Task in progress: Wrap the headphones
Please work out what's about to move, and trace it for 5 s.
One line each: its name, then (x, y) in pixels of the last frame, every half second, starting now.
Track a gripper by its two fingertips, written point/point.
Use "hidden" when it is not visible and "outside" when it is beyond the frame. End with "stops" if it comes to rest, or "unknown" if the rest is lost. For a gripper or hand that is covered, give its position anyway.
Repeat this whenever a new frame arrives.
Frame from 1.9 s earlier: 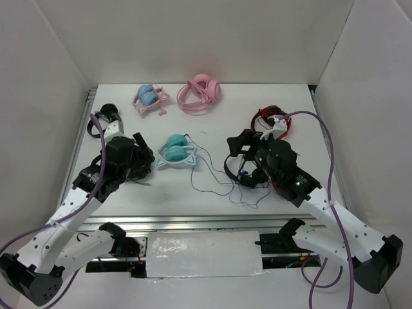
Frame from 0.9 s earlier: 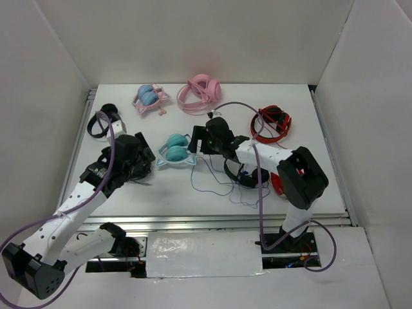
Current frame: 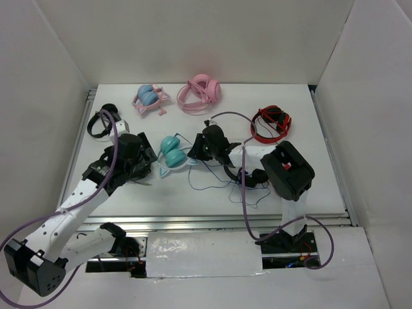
teal cat-ear headphones with blue cable: (174, 155) (178, 136) (180, 135) (178, 134) (167, 129) (154, 100) (140, 67) (135, 59) (134, 60) (140, 49) (169, 69)
robot's left gripper: (131, 161)/(152, 152) (138, 152)/(159, 145) (145, 146)/(163, 140) (152, 140)/(160, 137) (145, 133)/(148, 132) (128, 105)/(132, 104) (108, 68)/(112, 66) (102, 63)/(107, 62) (101, 63)/(105, 61) (104, 56)/(109, 54) (138, 75)/(142, 73)
robot's right gripper: (188, 155)/(193, 155) (193, 140)/(197, 141) (195, 140)/(199, 141) (195, 141)/(198, 142) (187, 144)/(200, 144) (203, 140)/(219, 131) (178, 156)/(189, 146) (183, 162)/(193, 154) (179, 163)/(188, 153) (160, 171)/(160, 171) (173, 181)/(173, 181)

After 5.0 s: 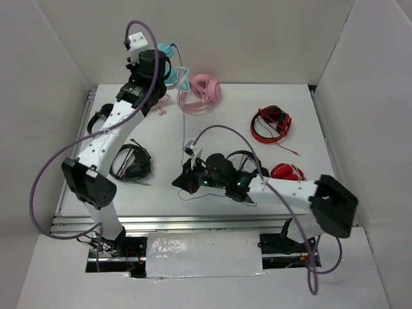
teal cat-ear headphones with blue cable: (169, 68) (183, 112) (190, 152) (191, 177) (189, 171) (190, 173) (189, 169) (184, 139) (174, 106) (166, 83) (164, 89)
robot's left gripper: (138, 72)/(141, 71) (157, 116)/(161, 116) (175, 146)/(178, 147) (178, 156)/(180, 159) (171, 150)/(174, 151) (175, 155)/(178, 157) (174, 153)/(177, 154) (160, 119)/(163, 119) (151, 98)/(155, 98) (137, 80)/(141, 79) (132, 89)/(136, 87)
robot's right gripper: (172, 183)/(172, 183) (202, 126)/(202, 126) (220, 96)/(220, 96) (233, 95)/(233, 95) (244, 98)/(244, 98) (251, 87)/(251, 87) (238, 104)/(238, 104) (218, 132)/(220, 128) (190, 147)/(195, 138) (164, 170)/(172, 156) (206, 139)/(225, 136)

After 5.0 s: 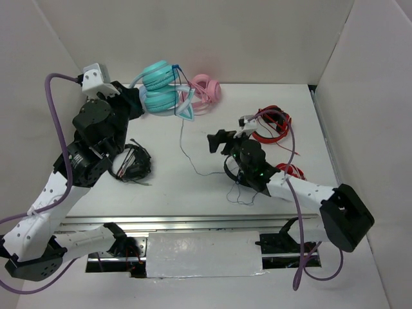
teal cat-ear headphones with blue cable: (164, 89) (164, 84) (158, 73) (148, 57) (158, 69) (177, 110) (195, 135) (173, 111) (157, 108) (149, 108) (143, 117)
robot's left gripper: (132, 89)/(136, 88) (133, 86)/(137, 84) (129, 75)/(133, 73) (116, 64)/(120, 61) (129, 73)/(132, 71) (155, 112)/(158, 112) (175, 129)/(178, 129) (150, 108)/(153, 108) (133, 112)/(137, 110) (126, 112)/(129, 111) (117, 123)/(120, 122)
robot's right gripper: (209, 135)/(229, 133) (219, 155)/(239, 147) (187, 151)/(204, 140) (172, 178)/(172, 178) (174, 195)/(174, 195) (211, 134)/(211, 134) (223, 86)/(223, 86) (224, 108)/(224, 108) (253, 115)/(253, 115) (271, 115)/(271, 115) (301, 106)/(301, 106)

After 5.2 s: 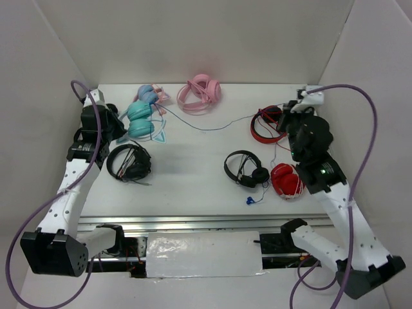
teal cat-ear headphones with blue cable: (141, 122) (126, 103) (135, 103) (155, 119) (170, 140) (176, 153) (178, 156) (180, 158) (168, 125) (153, 95) (141, 76)
robot's left gripper: (119, 125)/(122, 123) (105, 115)/(107, 112) (111, 117)/(113, 114) (127, 128)/(130, 125) (140, 143)/(143, 142) (158, 150)/(161, 151) (160, 151)/(164, 152) (157, 145)/(160, 146) (136, 106)/(140, 105) (117, 95)/(120, 93) (112, 90)/(115, 87)
robot's right gripper: (284, 105)/(284, 105) (235, 140)/(235, 140) (186, 148)/(186, 148) (176, 127)/(176, 127) (197, 93)/(197, 93) (231, 63)/(231, 63) (248, 57)/(248, 57) (243, 83)/(243, 83) (220, 126)/(220, 126) (187, 149)/(187, 149) (185, 182)/(185, 182)

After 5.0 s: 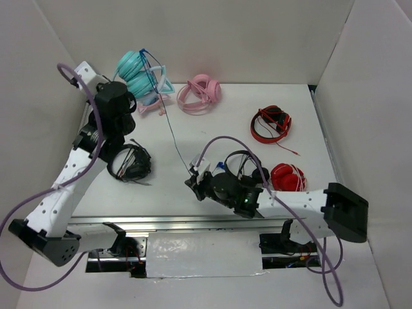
teal cat-ear headphones with blue cable: (140, 75) (152, 107) (176, 144) (186, 160) (186, 159) (188, 132) (172, 90) (165, 71) (156, 88) (167, 137) (181, 155)
robot's left gripper: (112, 89)/(115, 86) (121, 120)/(124, 117) (151, 147)/(155, 146) (163, 152)/(166, 153) (164, 149)/(168, 149) (168, 118)/(171, 119) (150, 89)/(154, 88) (133, 73)/(136, 70) (122, 90)/(125, 88) (142, 138)/(145, 137) (161, 152)/(164, 152)
robot's right gripper: (185, 182)/(185, 182) (193, 164)/(193, 164) (212, 121)/(212, 121) (220, 95)/(220, 95) (214, 111)/(214, 111) (193, 131)/(193, 131) (169, 154)/(169, 154) (176, 191)/(176, 191) (170, 194)/(170, 194) (195, 136)/(195, 136) (222, 93)/(222, 93)

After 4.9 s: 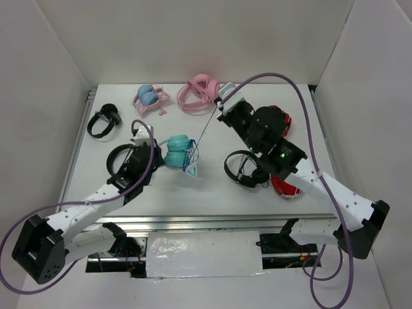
teal cat-ear headphones with blue cable: (180, 153) (187, 171) (186, 161) (184, 133) (181, 117) (179, 127) (184, 154) (190, 175) (190, 183) stops
robot's left gripper: (157, 148)/(160, 148) (168, 160)/(171, 160) (166, 151)/(169, 152) (161, 125)/(164, 124) (153, 122)/(156, 120) (153, 131)/(156, 129) (170, 145)/(173, 145) (174, 159)/(176, 160) (173, 171)/(176, 172) (177, 169)/(179, 170) (167, 163)/(184, 169)
robot's right gripper: (220, 94)/(220, 94) (228, 93)/(228, 93) (217, 134)/(217, 134) (189, 158)/(189, 158) (177, 168)/(177, 168) (185, 158)/(185, 158) (198, 164)/(198, 164) (202, 174)/(203, 173) (208, 170)/(209, 167) (206, 166)/(210, 161) (205, 147)/(224, 133)

